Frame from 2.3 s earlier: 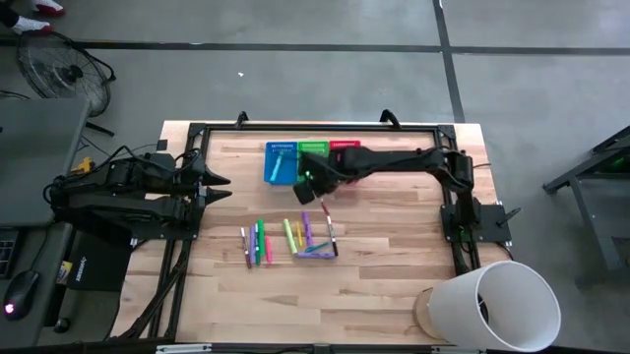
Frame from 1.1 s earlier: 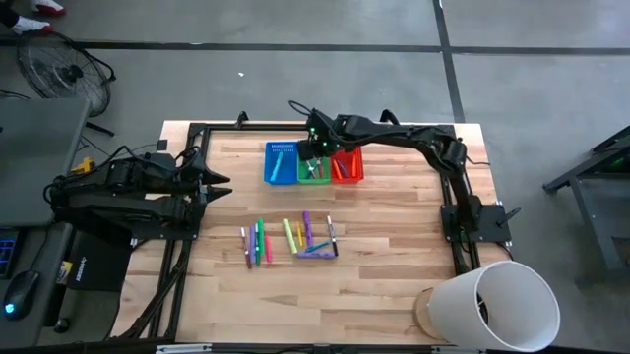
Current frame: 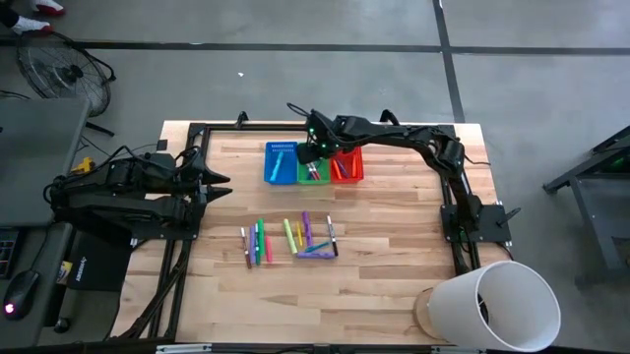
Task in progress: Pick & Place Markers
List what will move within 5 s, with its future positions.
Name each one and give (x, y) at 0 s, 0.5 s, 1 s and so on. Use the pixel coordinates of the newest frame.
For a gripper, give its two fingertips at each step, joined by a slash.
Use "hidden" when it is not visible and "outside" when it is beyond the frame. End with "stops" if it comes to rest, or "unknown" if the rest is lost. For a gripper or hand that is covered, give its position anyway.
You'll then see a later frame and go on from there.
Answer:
robot's right gripper: (310, 156)/(316, 155) (309, 158)/(314, 157) (319, 189)/(323, 187) (328, 207)/(336, 202) (328, 223)/(339, 218) (328, 231)/(338, 226) (327, 235)/(338, 230) (327, 241)/(337, 237) (330, 241)/(333, 240) (331, 240)/(332, 240) (330, 236)/(331, 235)

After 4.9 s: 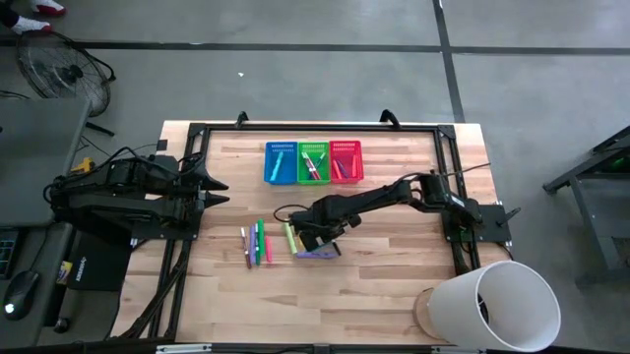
white marker with black cap: (332, 237) (327, 215) (320, 189) (313, 162) (318, 158) (319, 162) (319, 164) hidden hidden hidden (318, 164)
robot's right gripper: (330, 239)/(331, 238) (328, 222)/(329, 222) (313, 186)/(314, 186) (311, 158)/(312, 157) (313, 155)/(314, 154) (311, 161)/(314, 160) (309, 163)/(312, 161) (303, 165)/(305, 162) (298, 189)/(300, 186) (317, 240)/(317, 233) (322, 264)/(323, 249)

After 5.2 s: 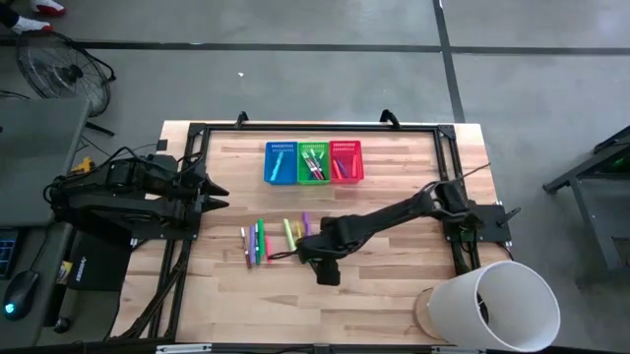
lavender highlighter: hidden hidden hidden hidden hidden hidden hidden hidden (295, 232) (273, 190) (266, 169)
robot's left gripper: (229, 195)/(229, 204) (228, 195)/(228, 205) (228, 195)/(228, 205) (228, 196)/(228, 206) (228, 195)/(228, 205) (228, 195)/(228, 205) (228, 195)/(228, 205) (228, 195)/(228, 205) (233, 187)/(233, 197) (249, 171)/(249, 183) (267, 164)/(268, 176)
robot's right gripper: (323, 265)/(324, 250) (326, 265)/(327, 252) (323, 259)/(324, 246) (319, 263)/(320, 250) (320, 264)/(322, 253) (322, 262)/(322, 258) (321, 263)/(322, 259) (317, 261)/(317, 257) (301, 236)/(301, 233) (275, 196)/(276, 191) (266, 174)/(267, 170)

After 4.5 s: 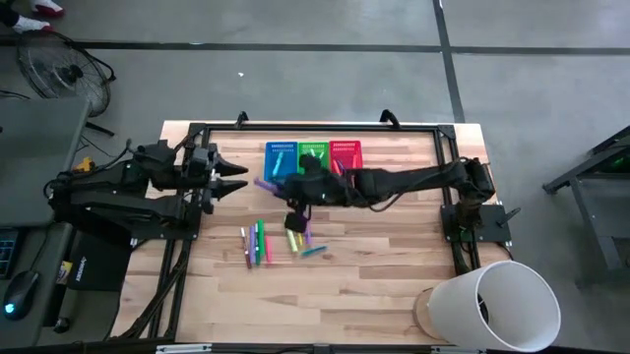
lavender highlighter: (273, 190) (266, 169) (266, 169) (266, 169) (264, 160) (269, 161) (273, 159) (281, 158) (284, 162) stops
robot's left gripper: (249, 171)/(249, 183) (267, 164)/(268, 176) (269, 164)/(269, 169) (269, 165)/(269, 169) (266, 153)/(267, 156) (272, 156)/(274, 158) (278, 157)/(280, 157) (282, 154)/(285, 155) (279, 161)/(282, 162) (276, 159)/(284, 163) (275, 151)/(284, 155)
robot's right gripper: (275, 196)/(276, 191) (266, 174)/(267, 170) (266, 176)/(267, 172) (267, 177)/(267, 173) (285, 152)/(296, 137) (309, 152)/(322, 139) (318, 157)/(331, 143) (325, 159)/(337, 144) (329, 160)/(340, 145) stops

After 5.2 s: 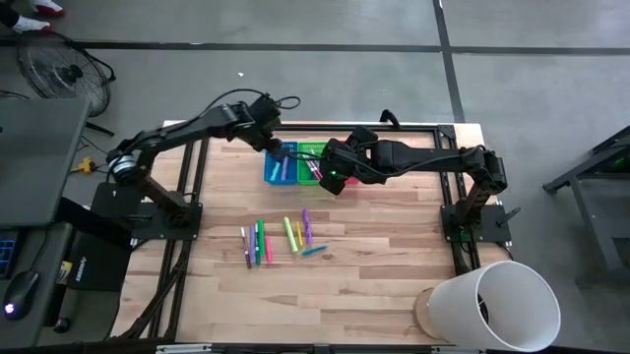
robot's left gripper: (273, 145)/(281, 151) (268, 148)/(275, 157) (255, 158)/(261, 169) (241, 161)/(246, 174) (229, 164)/(234, 176) (220, 165)/(224, 177) (214, 165)/(218, 177) (211, 165)/(215, 178) stops
robot's right gripper: (332, 161)/(342, 146) (330, 166)/(341, 151) (321, 185)/(332, 171) (294, 196)/(304, 183) (267, 204)/(276, 192) (292, 213)/(302, 207) (300, 221)/(310, 217) (300, 220)/(311, 216) (305, 228)/(316, 224) (309, 238)/(319, 234) (318, 242)/(321, 241)

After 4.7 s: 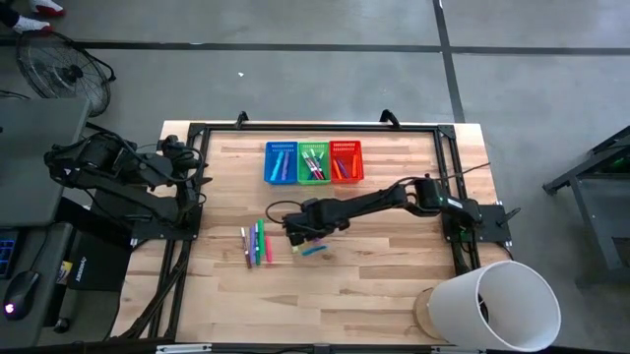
purple highlighter: (311, 227) (311, 226) hidden (298, 190) (291, 182) (284, 174) (280, 170) (281, 171) (281, 171) (280, 164) (279, 157)
robot's left gripper: (209, 166)/(213, 178) (209, 166)/(213, 178) (210, 166)/(214, 178) (219, 161)/(223, 173) (244, 156)/(248, 169) (277, 160)/(282, 174) (282, 162)/(285, 172) (283, 168)/(284, 172) (281, 163)/(283, 167) (270, 147)/(273, 150) (274, 143)/(276, 145)
robot's right gripper: (316, 240)/(321, 238) (316, 242)/(319, 240) (310, 222)/(313, 220) (293, 192)/(295, 190) (281, 174)/(283, 170) (284, 175)/(285, 171) (285, 180)/(286, 176) (285, 180)/(286, 176) (297, 164)/(307, 147) (330, 156)/(343, 142) (336, 165)/(348, 151)

